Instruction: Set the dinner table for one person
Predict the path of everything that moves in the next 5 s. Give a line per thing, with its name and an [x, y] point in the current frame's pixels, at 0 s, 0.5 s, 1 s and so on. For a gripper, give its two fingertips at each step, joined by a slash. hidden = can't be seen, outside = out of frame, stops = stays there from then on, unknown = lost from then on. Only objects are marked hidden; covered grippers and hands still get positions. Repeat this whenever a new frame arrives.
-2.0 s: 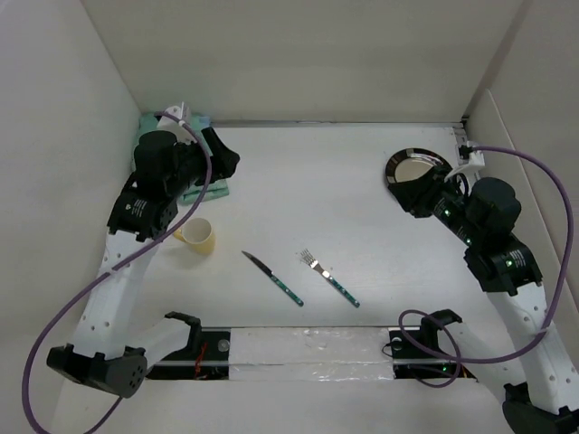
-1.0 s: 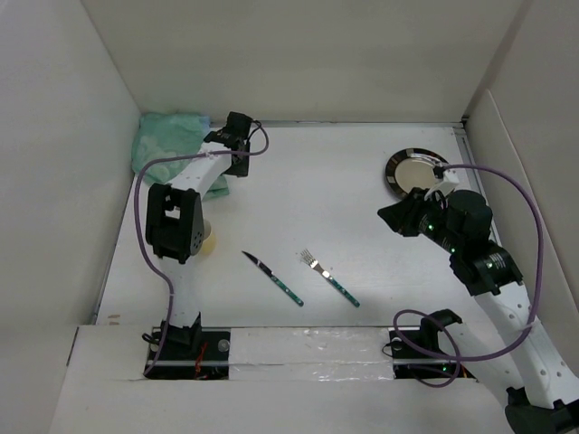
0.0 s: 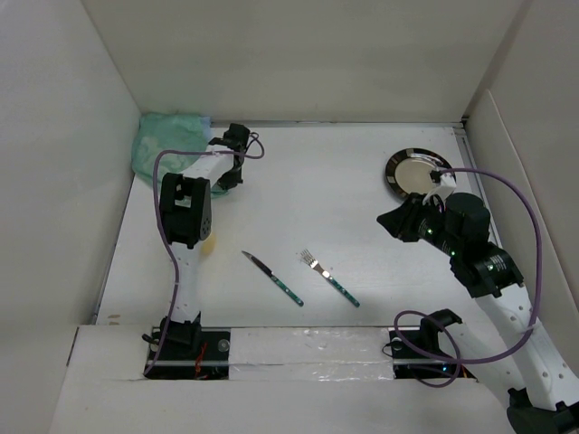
green cloth placemat: [176, 156] [207, 164] [266, 181] [267, 181] [267, 181] [267, 181] [267, 181] [266, 182] [265, 184] [266, 184] [273, 177]
robot's left gripper: [224, 188]/[226, 188] [274, 179]/[276, 179] [309, 179]/[321, 179] [334, 190]/[345, 194] [320, 194]/[330, 200] [319, 200]/[328, 206] [321, 200]/[322, 201] [287, 163]/[289, 163] [257, 166]/[259, 166] [253, 162]/[255, 162] [209, 132]/[212, 131]
robot's right gripper: [377, 217]/[380, 217] [376, 217]/[378, 217] [369, 211]/[383, 213] [375, 213]/[375, 213] [377, 218]/[381, 219] [377, 221]/[382, 222] [371, 222]/[383, 225] [346, 222]/[358, 228] [324, 205]/[332, 211] [328, 203]/[332, 207] [343, 184]/[343, 184]

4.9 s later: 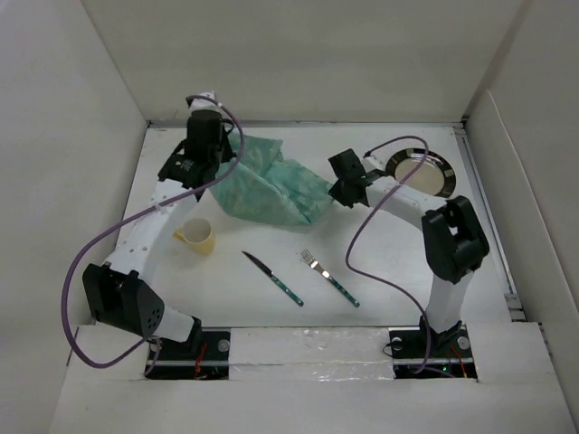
green cloth placemat: [268, 183] [295, 157] [303, 181] [297, 119] [295, 167] [300, 182] [301, 186] [303, 194] [304, 200] stops
robot's left gripper: [222, 144]/[224, 144] [178, 89]/[181, 88] [208, 103]/[210, 102] [189, 88]/[191, 87] [217, 199]/[219, 198] [223, 205]/[225, 204] [224, 218]/[226, 217] [222, 225]/[229, 222] [217, 176]/[220, 175] [203, 135]/[205, 134] [220, 139]/[226, 139]
robot's right gripper: [338, 196]/[338, 196] [419, 120]/[419, 120] [406, 109]/[406, 109] [403, 71]/[403, 71] [376, 207]/[376, 207] [384, 218]/[384, 218] [390, 223]/[390, 223] [390, 227]/[393, 228] [390, 210]/[391, 211] [276, 201]/[276, 201] [198, 221]/[215, 216]

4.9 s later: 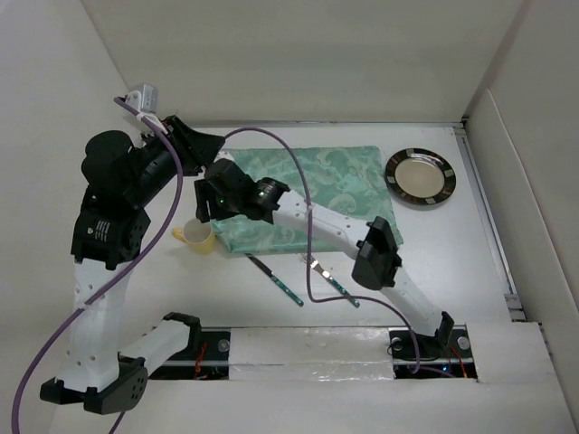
yellow mug: [196, 236] [196, 236] [201, 226] [280, 123] [360, 130] [362, 147] [362, 155] stops
robot's left gripper: [216, 137]/[222, 136] [229, 145]/[235, 145] [221, 131]/[229, 131] [230, 148]/[239, 147] [236, 188]/[243, 187] [236, 194]/[243, 193] [237, 199]/[243, 197] [237, 196]/[243, 195] [242, 190]/[248, 189] stops
robot's right gripper: [200, 214]/[217, 210] [208, 229]/[213, 228] [209, 227]/[209, 227] [311, 113]/[311, 113] [383, 130]/[383, 130] [382, 146]/[382, 146] [379, 152]/[380, 152] [405, 137]/[405, 137] [437, 199]/[441, 212] [434, 200]/[436, 210] [434, 189]/[435, 198]

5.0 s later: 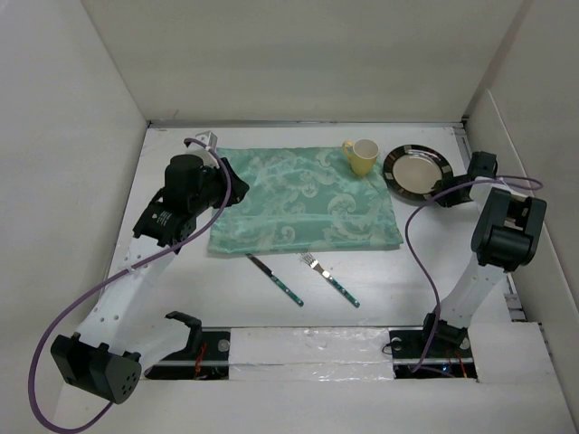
dark-rimmed plate: [418, 172] [423, 150] [445, 128] [318, 166] [294, 178] [297, 193] [298, 200] stops
green-handled fork: [330, 278] [330, 278] [330, 278] [330, 278] [330, 278] [330, 278] [330, 278] [330, 278] [330, 278] [328, 280] [276, 222]
robot's left gripper: [239, 186]/[247, 185] [233, 182]/[240, 181] [240, 178]/[246, 177] [234, 177]/[241, 176] [227, 190]/[235, 189] [228, 194]/[235, 193] [229, 196]/[236, 196] [232, 195]/[234, 195] [233, 186]/[236, 185] [233, 184]/[237, 184] [223, 182]/[230, 181]
robot's right gripper: [434, 189]/[435, 198] [438, 179]/[438, 179] [468, 153]/[468, 153] [347, 160]/[347, 160] [323, 181]/[323, 181] [325, 197]/[325, 197] [322, 204]/[329, 211] [339, 208]/[339, 208] [330, 279]/[345, 277] [333, 291]/[335, 290] [301, 274]/[301, 274]

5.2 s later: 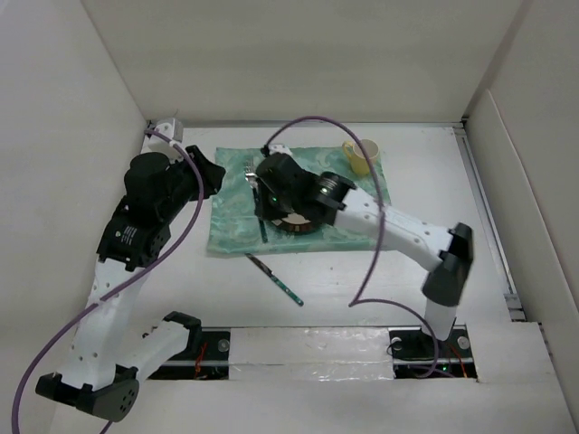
green-handled fork: [256, 201] [238, 201] [243, 206] stops
green-handled knife: [273, 278] [273, 278] [273, 278] [273, 278] [273, 278] [272, 280] [272, 272] [312, 196] [345, 188] [348, 196] [353, 203]
robot's left gripper: [214, 169]/[223, 168] [220, 180]/[229, 178] [224, 185]/[233, 184] [225, 186]/[233, 185] [225, 177]/[227, 177] [221, 182]/[227, 181] [215, 187]/[222, 185] [217, 185]/[226, 183] [215, 189]/[224, 187] [215, 191]/[224, 188] [212, 190]/[229, 186]
robot's right gripper: [259, 211]/[259, 211] [242, 210]/[243, 210] [246, 213]/[246, 213] [241, 215]/[250, 216] [265, 226]/[266, 225] [282, 296]/[294, 288] [280, 313]/[280, 313] [328, 204]/[328, 204] [349, 200]/[349, 200] [354, 209]/[354, 209] [339, 208]/[362, 209]

